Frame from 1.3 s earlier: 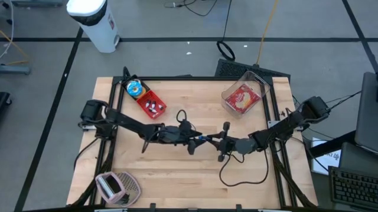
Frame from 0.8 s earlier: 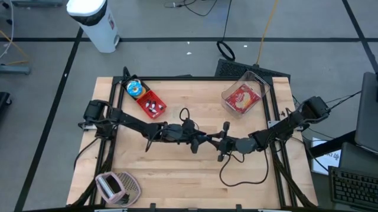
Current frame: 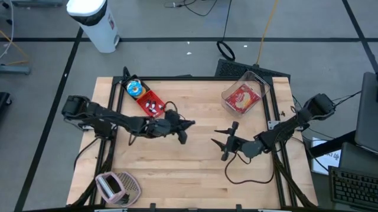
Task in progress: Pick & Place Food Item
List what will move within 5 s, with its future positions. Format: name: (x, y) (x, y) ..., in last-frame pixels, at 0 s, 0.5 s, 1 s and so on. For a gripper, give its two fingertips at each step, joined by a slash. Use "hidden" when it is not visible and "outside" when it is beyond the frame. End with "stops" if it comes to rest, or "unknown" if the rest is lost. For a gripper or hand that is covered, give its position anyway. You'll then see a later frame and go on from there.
robot's left gripper: (191, 122)/(192, 123) (160, 105)/(161, 106) (151, 103)/(153, 103) (151, 105)/(156, 105) (158, 115)/(160, 122) (155, 130)/(152, 140) (153, 129)/(151, 138) (152, 128)/(151, 137) (149, 124)/(148, 134) stops
robot's right gripper: (211, 138)/(214, 131) (212, 137)/(215, 130) (211, 137)/(213, 130) (211, 137)/(213, 130) (217, 133)/(220, 126) (221, 138)/(222, 131) (227, 123)/(228, 117) (234, 115)/(236, 109) (238, 116)/(239, 110) stops

